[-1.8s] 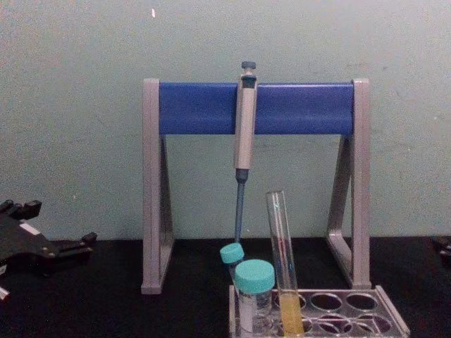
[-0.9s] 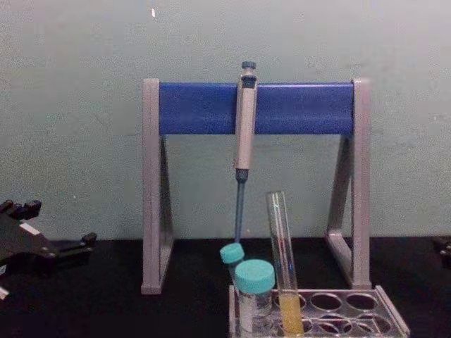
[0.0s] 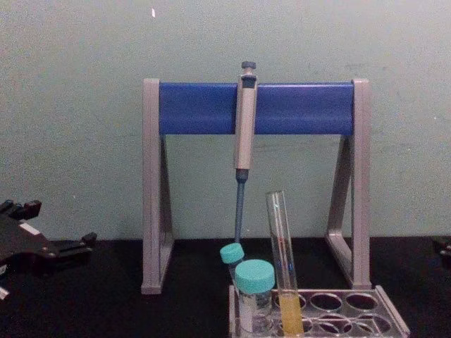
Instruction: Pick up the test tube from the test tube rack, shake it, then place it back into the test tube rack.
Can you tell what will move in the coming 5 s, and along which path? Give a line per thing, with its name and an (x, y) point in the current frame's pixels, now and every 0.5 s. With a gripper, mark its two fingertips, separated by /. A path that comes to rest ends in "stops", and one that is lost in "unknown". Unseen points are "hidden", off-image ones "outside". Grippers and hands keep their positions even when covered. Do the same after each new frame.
robot's right gripper: (438, 242)/outside (439, 245)/outside (440, 267)/outside (408, 281)/outside (352, 283)/(397, 245) (286, 264)/(331, 232) (263, 252)/(309, 226) (255, 254)/(301, 230) (256, 253)/(299, 231) (267, 247)/(290, 235) (276, 244)/(286, 238)

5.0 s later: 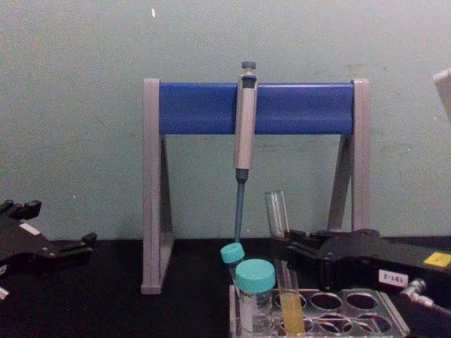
glass test tube with yellow liquid: (285, 272) (288, 266) (303, 223) (312, 177) (320, 159) (327, 177) (311, 168) (300, 146) (308, 145) (302, 146) (300, 146)
robot's right gripper: (276, 244)/(286, 238) (277, 239)/(288, 233) (297, 178)/(309, 174) (313, 120)/(325, 117) (307, 117)/(318, 114) (344, 125)/(356, 121) (287, 125)/(299, 121) (299, 104)/(311, 101) (318, 101)/(329, 98) (341, 124)/(352, 120) (290, 100)/(302, 97)

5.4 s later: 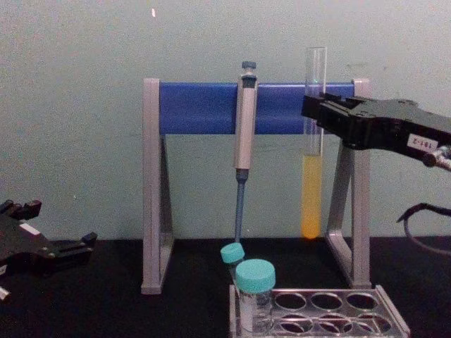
glass test tube with yellow liquid: (314, 143) (352, 144) (316, 141) (300, 139) (314, 137) (322, 157) (321, 195) (313, 221) (311, 229) (307, 240) (299, 255)
robot's right gripper: (308, 102)/(320, 100) (346, 102)/(358, 99) (309, 113)/(321, 110) (300, 97)/(312, 94) (311, 97)/(323, 95) (322, 103)/(334, 100) (317, 150)/(328, 145) (312, 176)/(323, 171) (310, 183)/(321, 178) (305, 196)/(316, 191) (294, 220)/(306, 214)

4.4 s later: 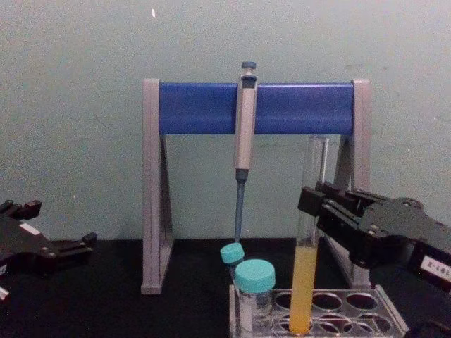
glass test tube with yellow liquid: (309, 237) (301, 252) (296, 265) (296, 272) (293, 272) (285, 274) stops
robot's right gripper: (307, 194)/(318, 189) (296, 216)/(307, 210) (292, 237)/(303, 231) (291, 246)/(302, 240) (288, 249)/(304, 240) (274, 256)/(314, 233) (269, 254)/(318, 226) (338, 117)/(392, 97) (442, 211)/outside (434, 291)/outside (432, 292)/outside

